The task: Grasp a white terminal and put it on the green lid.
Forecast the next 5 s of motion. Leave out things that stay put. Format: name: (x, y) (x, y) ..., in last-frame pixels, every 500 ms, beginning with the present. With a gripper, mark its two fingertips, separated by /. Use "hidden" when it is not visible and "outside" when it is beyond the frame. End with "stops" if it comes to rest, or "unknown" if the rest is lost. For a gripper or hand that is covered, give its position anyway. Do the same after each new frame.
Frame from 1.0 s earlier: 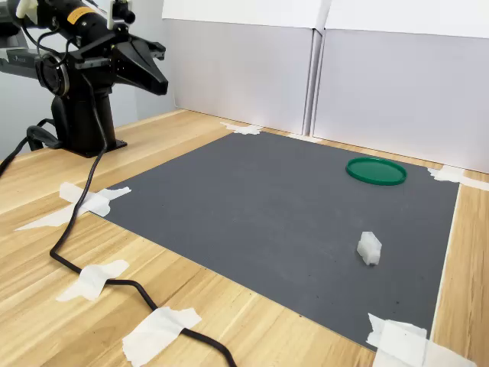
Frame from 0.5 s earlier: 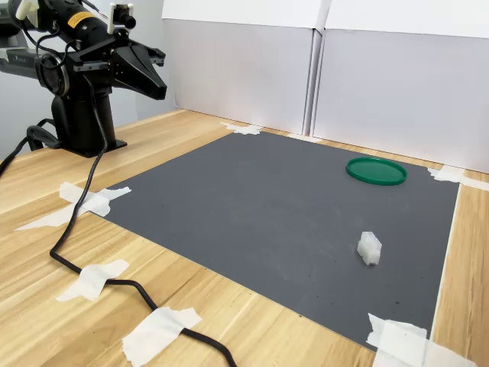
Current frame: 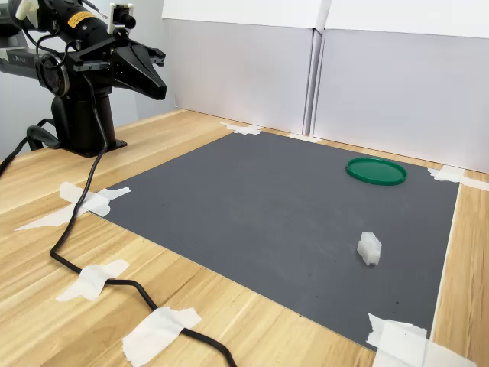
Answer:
black robot gripper: (160, 97)/(164, 95) (159, 102)/(163, 100) (156, 89)/(160, 87) (151, 47)/(156, 45) (186, 57)/(195, 52) (231, 82)/(244, 74) (277, 126)/(291, 115) (323, 199)/(334, 186) (360, 257)/(369, 242) (358, 252)/(366, 238) (356, 247)/(363, 235)

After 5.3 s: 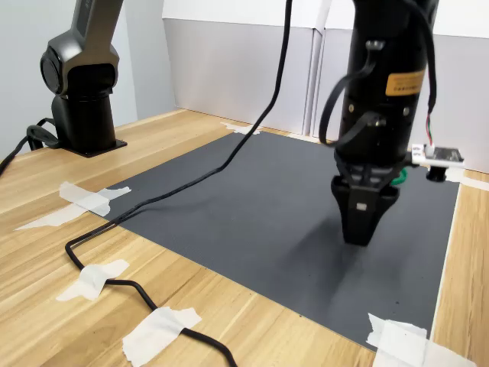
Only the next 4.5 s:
black robot gripper: (355, 244)/(361, 233) (377, 161)/(370, 151) (386, 136)/(374, 127) (385, 151)/(374, 140) (385, 165)/(374, 154) (387, 161)/(376, 148) outside outside outside (175, 91)/(179, 89)

